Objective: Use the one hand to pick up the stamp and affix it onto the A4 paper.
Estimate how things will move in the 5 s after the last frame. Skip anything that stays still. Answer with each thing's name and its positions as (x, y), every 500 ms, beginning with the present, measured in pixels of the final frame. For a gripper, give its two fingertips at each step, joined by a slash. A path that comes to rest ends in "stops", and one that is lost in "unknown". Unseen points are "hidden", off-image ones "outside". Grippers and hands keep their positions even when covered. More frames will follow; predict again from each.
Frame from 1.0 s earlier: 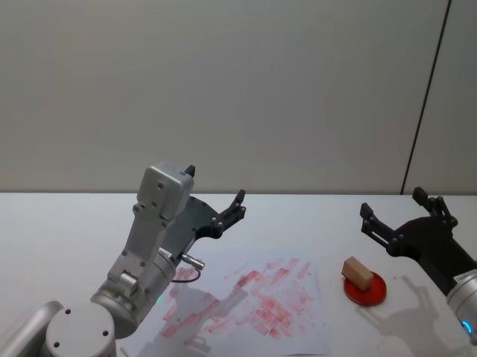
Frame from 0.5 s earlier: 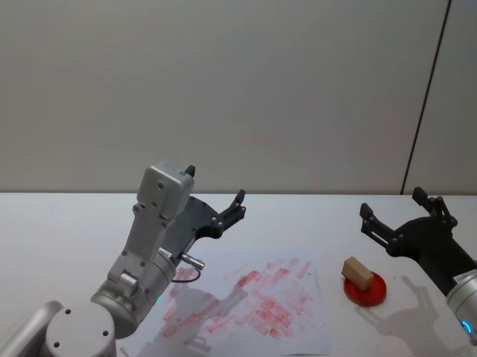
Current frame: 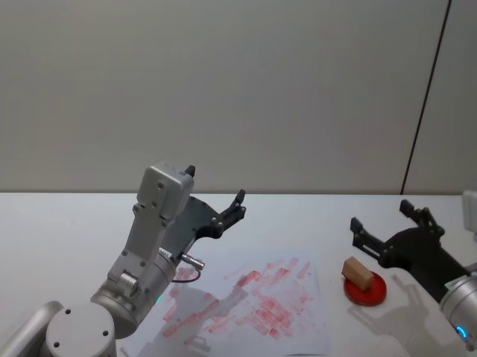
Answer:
wooden block stamp: (358, 274) (358, 274) (358, 274) (358, 274) (358, 271) (345, 264) (320, 263) (304, 273) (300, 280) (299, 280) (311, 257)
robot's right gripper: (356, 224)/(402, 206) (343, 258)/(384, 237) (339, 276)/(377, 253) (344, 279)/(370, 264) (356, 275)/(365, 270) (344, 267)/(352, 261) (315, 267)/(323, 261) (301, 278)/(308, 272) (296, 286)/(304, 279) (296, 287)/(303, 281) (305, 263)/(313, 258)

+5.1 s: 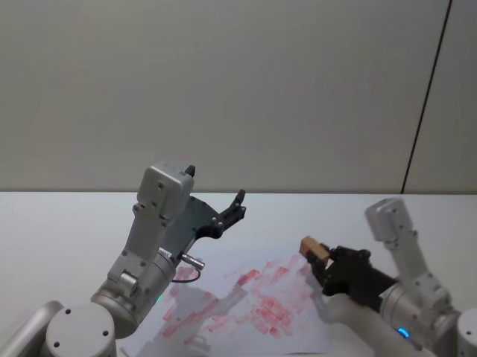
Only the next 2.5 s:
wooden block stamp: (315, 251) (338, 247) (350, 259) (362, 271) (366, 277) (366, 277)
robot's right gripper: (310, 257)/(318, 251) (336, 253)/(345, 248) (349, 268)/(357, 262) (359, 275)/(368, 270) (359, 284)/(376, 274) (348, 266)/(383, 247)

